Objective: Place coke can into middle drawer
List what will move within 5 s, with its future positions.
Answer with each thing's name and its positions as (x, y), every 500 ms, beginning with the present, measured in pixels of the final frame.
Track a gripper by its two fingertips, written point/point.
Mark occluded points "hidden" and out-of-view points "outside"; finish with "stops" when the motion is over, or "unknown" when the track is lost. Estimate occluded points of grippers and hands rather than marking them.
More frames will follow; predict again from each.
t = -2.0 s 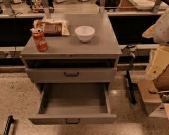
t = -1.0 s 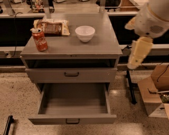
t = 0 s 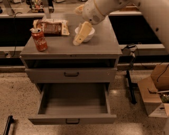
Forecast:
red coke can: (40, 40) (40, 40) (40, 40) (40, 40) (40, 40) (40, 40) (40, 40) (39, 38) (37, 36) (40, 37) (49, 50)
robot gripper: (76, 44)/(75, 11) (72, 46)/(73, 16) (60, 50)/(64, 22) (51, 51)/(60, 27) (44, 51)/(56, 30) (38, 49)/(51, 31) (32, 46)/(45, 32) (31, 42)/(41, 31) (30, 37)/(38, 29) (33, 40)/(41, 29) (41, 53)/(48, 40)

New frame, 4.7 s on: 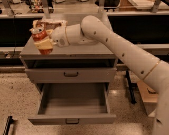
red coke can: (42, 41) (52, 54) (55, 61) (58, 68) (63, 74) (67, 78) (73, 85) (73, 88) (76, 92) (78, 98) (78, 100)
robot gripper: (35, 44)/(42, 32) (44, 58)/(52, 45) (47, 65)/(55, 52) (51, 71)/(58, 60) (56, 77)/(63, 66) (60, 81)/(67, 70) (67, 89)/(73, 78) (67, 91)/(72, 80) (71, 96)/(75, 86) (73, 102)/(78, 92) (74, 103)/(78, 94)

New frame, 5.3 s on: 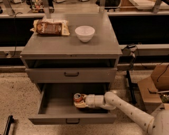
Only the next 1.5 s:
red coke can: (79, 101) (79, 102) (79, 104) (79, 105)
robot gripper: (74, 104)/(78, 95) (75, 107)/(79, 93) (75, 110)/(79, 92) (75, 113)/(79, 91)

